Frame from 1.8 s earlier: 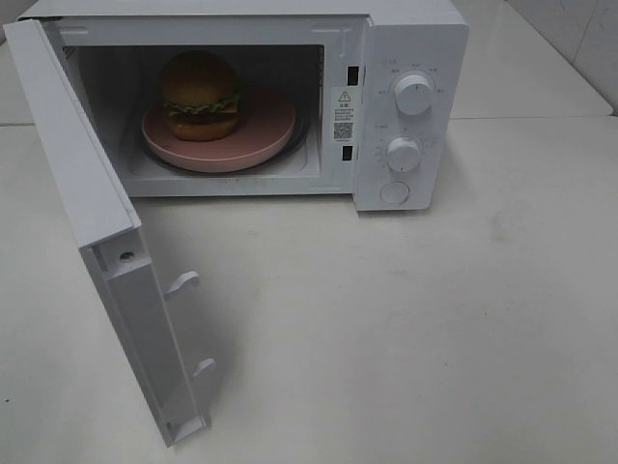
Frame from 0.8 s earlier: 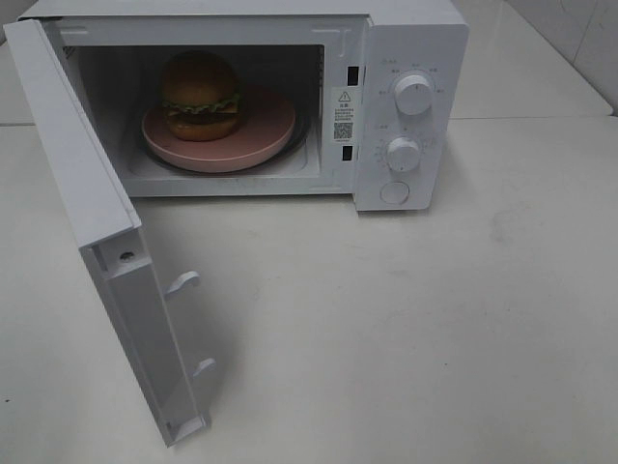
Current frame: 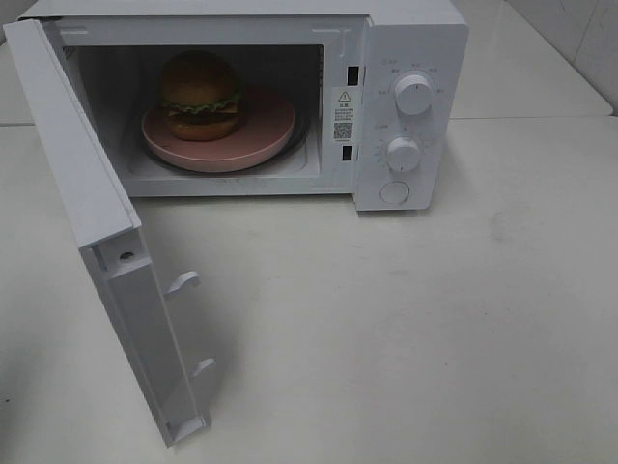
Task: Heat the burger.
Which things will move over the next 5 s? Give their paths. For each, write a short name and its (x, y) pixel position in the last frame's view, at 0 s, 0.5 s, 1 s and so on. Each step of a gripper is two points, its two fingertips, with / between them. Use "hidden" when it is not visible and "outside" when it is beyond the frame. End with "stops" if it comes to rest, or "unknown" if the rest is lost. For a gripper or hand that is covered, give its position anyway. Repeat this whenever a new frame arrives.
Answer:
white microwave door: (96, 218) (96, 218) (96, 218) (96, 218) (96, 218) (130, 204) (179, 171) (192, 151) (203, 134) (204, 130) (205, 126)
left gripper: outside outside outside outside (35, 171)/(40, 180) (99, 175)/(104, 184) (195, 140)/(200, 148) (224, 111)/(230, 116) (251, 91)/(258, 94) (272, 108)/(279, 111) (292, 125)/(300, 128)

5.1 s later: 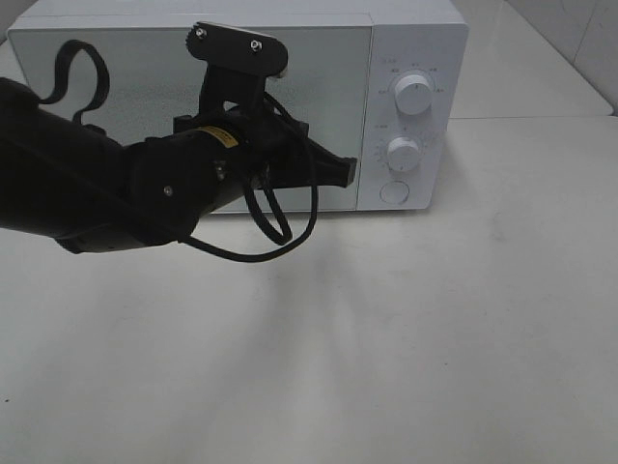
left gripper: (296, 129)/(304, 131) (275, 205)/(283, 209) (201, 204)/(210, 209) (31, 172)/(41, 178) outside outside outside outside outside outside outside

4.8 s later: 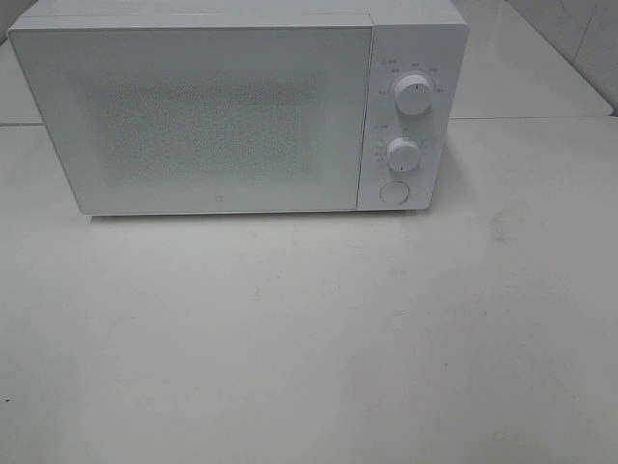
right gripper: outside outside outside outside outside (561, 118)/(608, 99) (530, 139)/(577, 136) (492, 161)/(542, 171) (436, 190)/(502, 194) (400, 170)/(464, 173) (384, 154)/(445, 158)

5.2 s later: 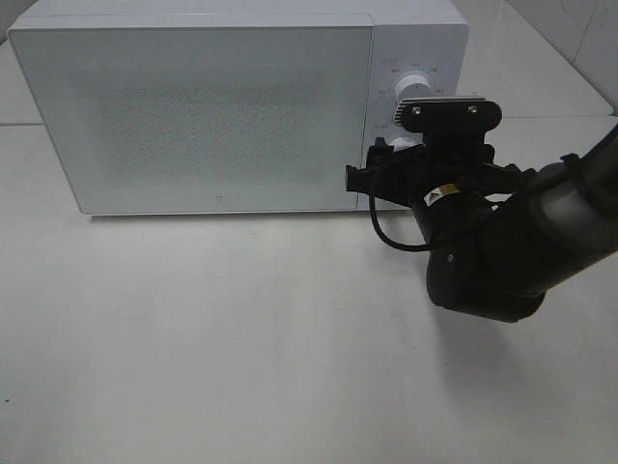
right gripper: (380, 147)/(439, 151) (376, 150)/(429, 152) (386, 151)/(420, 153) (387, 149)/(419, 156) (392, 142)/(416, 164) (403, 138)/(405, 170) (411, 140)/(397, 169) (413, 137)/(395, 172) (409, 125)/(399, 184) (385, 143)/(401, 192) (361, 185)/(395, 197)

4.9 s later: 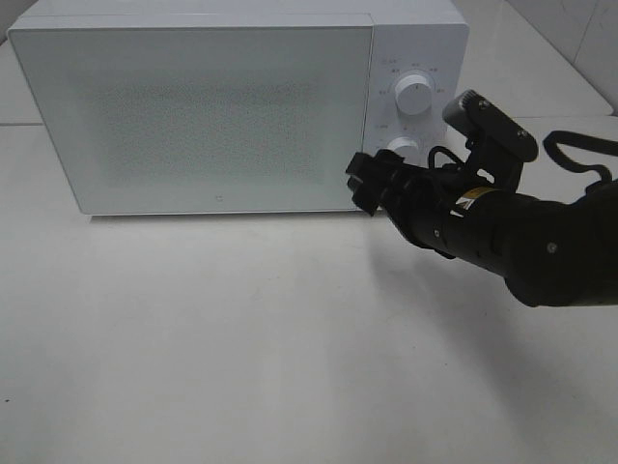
right gripper: (359, 168)/(401, 196) (365, 230)/(380, 200) (420, 259)/(440, 207) (539, 269)/(551, 246) (610, 276)/(616, 270) outside outside outside outside outside (571, 104)/(575, 98)

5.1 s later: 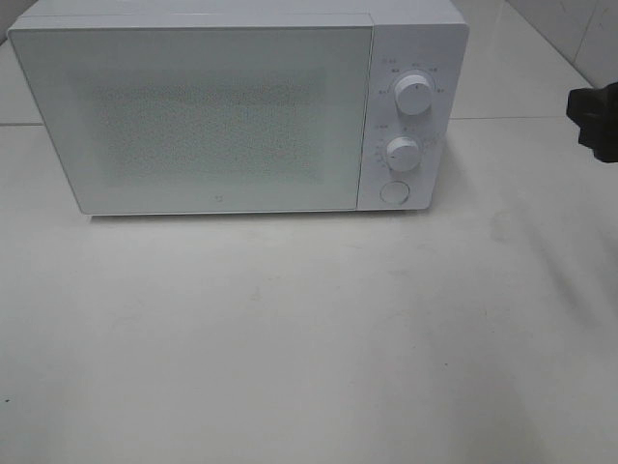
right gripper: (571, 104)/(575, 98) (568, 131)/(574, 124) (506, 170)/(514, 164) (453, 200)/(461, 196) (420, 205)/(428, 202) (417, 202)/(424, 202) (434, 204)/(439, 209) (430, 222)/(430, 230) (426, 225)/(425, 232) (407, 210)/(407, 217) (399, 195)/(399, 202)

